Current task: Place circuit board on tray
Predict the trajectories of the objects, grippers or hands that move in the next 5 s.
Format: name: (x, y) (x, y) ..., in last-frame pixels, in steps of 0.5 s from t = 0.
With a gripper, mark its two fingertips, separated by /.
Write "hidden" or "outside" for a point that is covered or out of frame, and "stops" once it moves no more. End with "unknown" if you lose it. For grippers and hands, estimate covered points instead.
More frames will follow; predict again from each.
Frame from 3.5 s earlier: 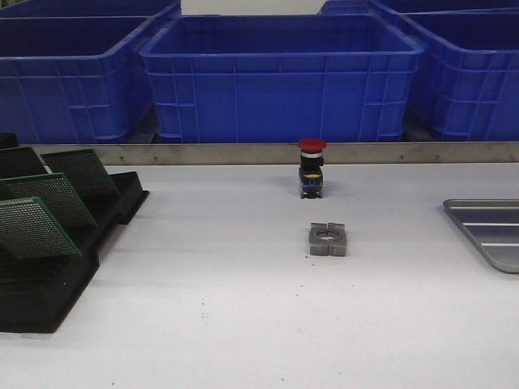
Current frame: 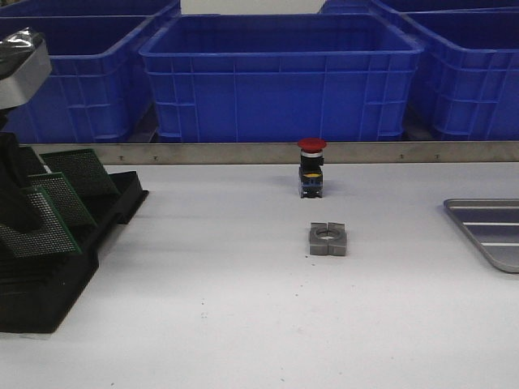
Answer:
green perforated circuit board: (28, 222) (64, 155) (226, 121) (249, 120) (258, 120) (258, 120) (258, 120) (258, 120) (259, 124) (266, 133) (379, 160)
robot's left gripper: (58, 227)/(58, 229) (93, 160)/(92, 161) (256, 125)/(256, 126) (289, 127)/(289, 127) (290, 126)/(290, 126) (290, 126)/(290, 126) (290, 126)/(290, 126) (290, 126)/(289, 126) (289, 125)/(289, 126) (289, 104)/(288, 139) (288, 102)/(289, 138)
robot's right gripper: outside outside outside outside outside outside (444, 180)/(472, 166) (296, 171)/(320, 149) (257, 183)/(258, 182) (255, 182)/(256, 182) (383, 207)/(384, 207)

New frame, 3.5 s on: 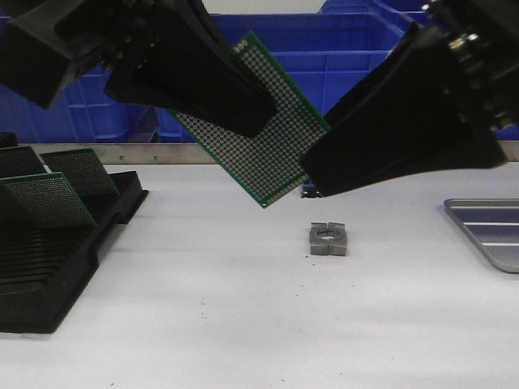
green perforated circuit board: (258, 120) (259, 124) (266, 133) (379, 160) (499, 176) (517, 199) (511, 230) stops
robot's left gripper: (290, 126)/(289, 126) (289, 125)/(289, 126) (289, 104)/(288, 139) (288, 102)/(289, 138) (288, 102)/(289, 138) (289, 101)/(289, 137) (286, 95)/(288, 130) (173, 99)/(161, 142) (86, 151)/(75, 187) (93, 199)/(88, 224) (91, 196)/(91, 197)
robot's right gripper: (296, 171)/(320, 149) (257, 183)/(258, 182) (255, 182)/(256, 182) (383, 207)/(384, 207) (514, 225)/(515, 225) outside outside outside outside outside outside

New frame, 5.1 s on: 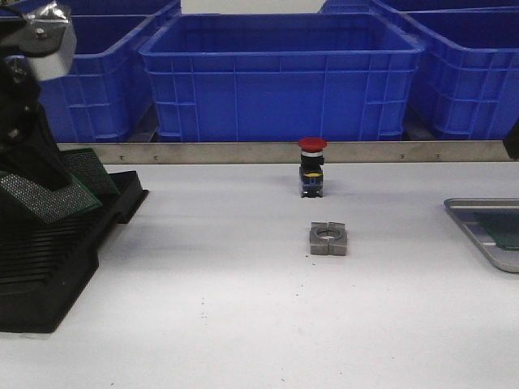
green perforated circuit board: (49, 192) (118, 148) (238, 153) (273, 149) (280, 143) (285, 139) (398, 148) (499, 162) (517, 210) (517, 232) (517, 232)
robot's left gripper: (89, 186)/(89, 186) (158, 131)/(158, 132) (287, 128)/(288, 129) (311, 122)/(311, 123) (314, 118)/(314, 119) (306, 102)/(322, 122) (294, 94)/(316, 119) (294, 94)/(316, 119) (294, 94)/(316, 119) (294, 94)/(316, 118) (259, 94)/(259, 95)
robot's right gripper: outside (461, 140)/(502, 126) (371, 194)/(384, 158) (315, 170)/(322, 151) (306, 142)/(307, 140) (309, 140)/(310, 139) (423, 153)/(424, 153) outside outside outside outside

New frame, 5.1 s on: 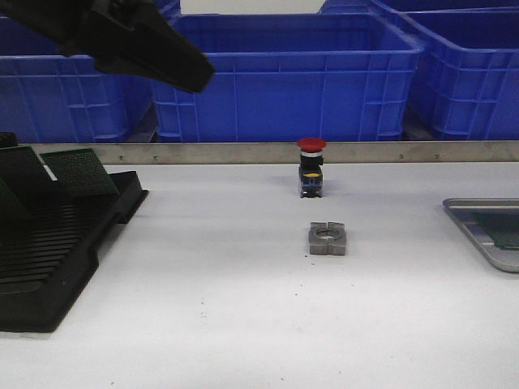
robot's left gripper: (228, 83)/(228, 83) (41, 19)/(42, 19) outside outside outside outside outside outside outside outside outside

